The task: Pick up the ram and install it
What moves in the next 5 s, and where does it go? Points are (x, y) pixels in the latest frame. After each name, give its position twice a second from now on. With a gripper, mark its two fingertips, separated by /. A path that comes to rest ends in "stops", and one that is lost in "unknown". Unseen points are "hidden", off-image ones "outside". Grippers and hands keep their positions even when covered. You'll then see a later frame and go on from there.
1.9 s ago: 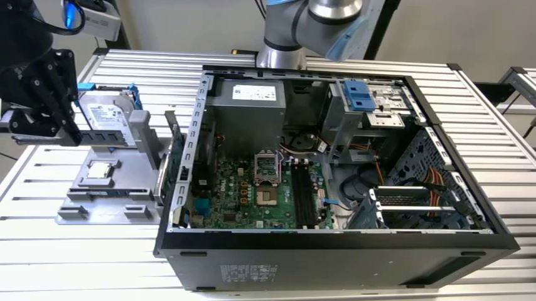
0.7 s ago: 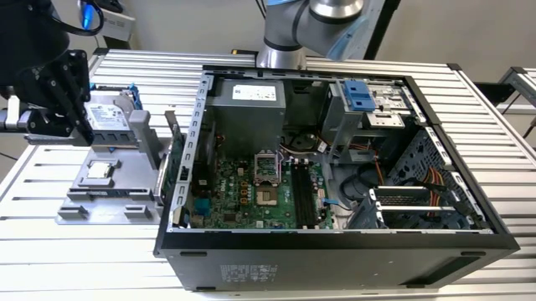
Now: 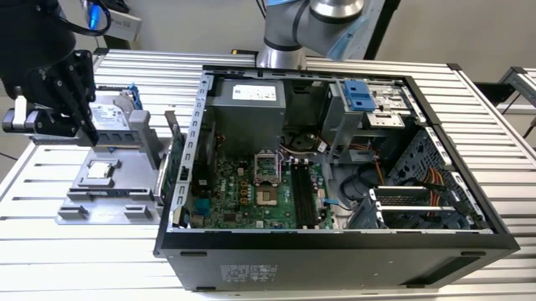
RAM stick: (85, 138) (89, 138) (93, 138) (98, 138) (104, 138) (109, 138) (114, 138) (130, 139) (138, 139) (146, 139) (154, 139)
gripper: (90, 141)/(90, 141) (94, 141)/(94, 141) (97, 141)/(97, 141) (101, 141)/(101, 141) (105, 142)/(105, 142) (111, 142)/(111, 142) (117, 142)/(117, 142) (134, 142)/(134, 142) (143, 142)/(143, 142) (150, 142)/(150, 142) (159, 142)/(159, 142)

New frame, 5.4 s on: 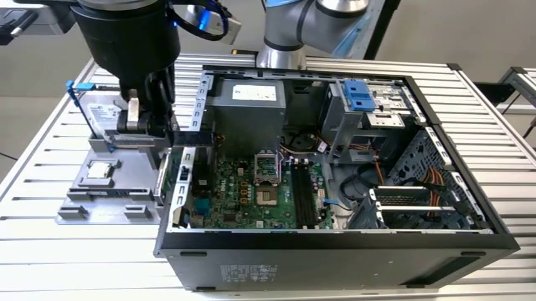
RAM stick: (161, 139) (169, 139) (175, 139) (180, 139) (184, 139) (189, 140) (194, 140) (200, 140) (206, 140) (211, 139) (217, 139)
gripper: (166, 142)/(166, 142) (175, 142)/(175, 142) (182, 142)/(182, 142) (187, 142)/(187, 142) (190, 142)/(190, 142) (193, 142)/(193, 142) (197, 143)/(197, 143) (203, 143)/(203, 143) (209, 143)/(209, 143) (214, 143)/(214, 143) (219, 143)/(219, 143)

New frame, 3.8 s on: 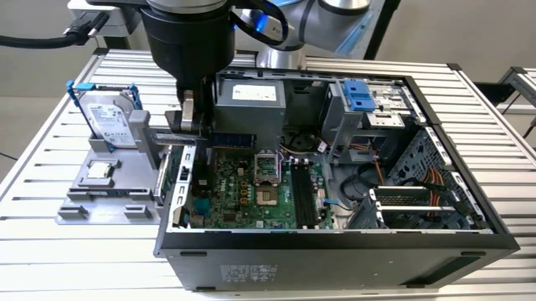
RAM stick: (204, 140) (209, 139) (215, 139) (220, 139) (226, 139) (231, 139) (236, 139) (242, 139) (248, 139) (254, 139) (261, 139)
gripper: (206, 143)/(206, 143) (212, 143)/(212, 143) (217, 143)/(217, 143) (222, 143)/(222, 143) (228, 143)/(228, 143) (234, 143)/(234, 143) (240, 143)/(240, 143) (246, 143)/(246, 143) (252, 143)/(252, 143) (258, 143)/(258, 143) (263, 143)/(263, 143)

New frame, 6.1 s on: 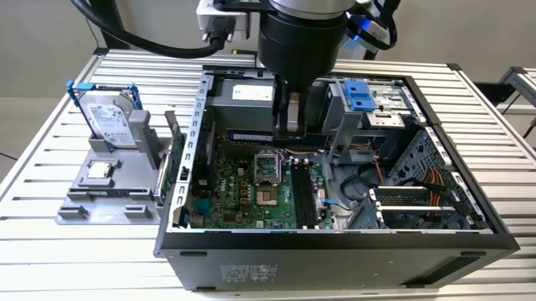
RAM stick: (277, 139) (286, 138) (293, 138) (299, 138) (305, 138) (312, 138) (317, 138) (322, 138) (327, 138) (332, 138) (336, 138)
gripper: (280, 143)/(280, 143) (288, 143)/(288, 143) (295, 143)/(295, 143) (302, 142)/(302, 142) (309, 142)/(309, 142) (313, 142)/(313, 142) (318, 142)/(318, 142) (323, 142)/(323, 142) (327, 142)/(327, 142) (331, 142)/(331, 142) (335, 142)/(335, 142)

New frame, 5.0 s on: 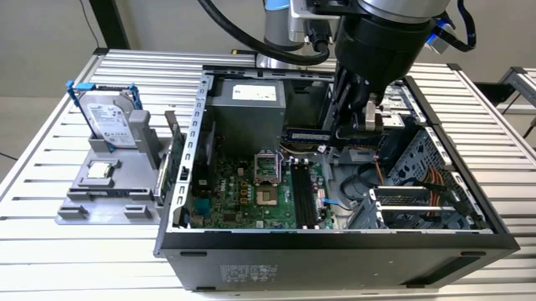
RAM stick: (336, 138) (339, 138) (343, 138) (346, 138) (347, 138) (348, 137) (347, 134) (346, 131) (345, 129) (344, 126) (343, 123)
gripper: (335, 142)/(335, 142) (339, 143)/(339, 143) (342, 143)/(342, 143) (344, 143)/(344, 143) (346, 143)/(346, 143) (347, 143)/(347, 143) (347, 143)/(347, 143) (346, 139)/(346, 139) (345, 134)/(345, 134) (343, 130)/(343, 130) (342, 127)/(342, 127)

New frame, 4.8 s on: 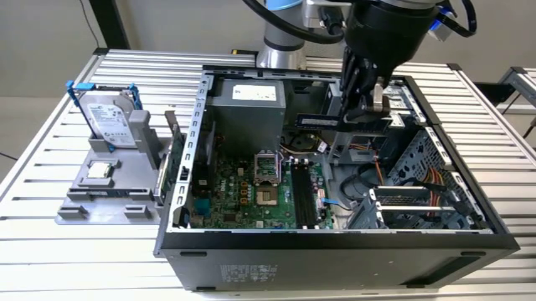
RAM stick: (343, 124) (343, 121) (342, 119) (341, 117) (340, 114) stops
gripper: (343, 128)/(343, 128) (342, 125)/(342, 125) (341, 123)/(341, 123) (340, 121)/(340, 121) (340, 119)/(340, 119) stops

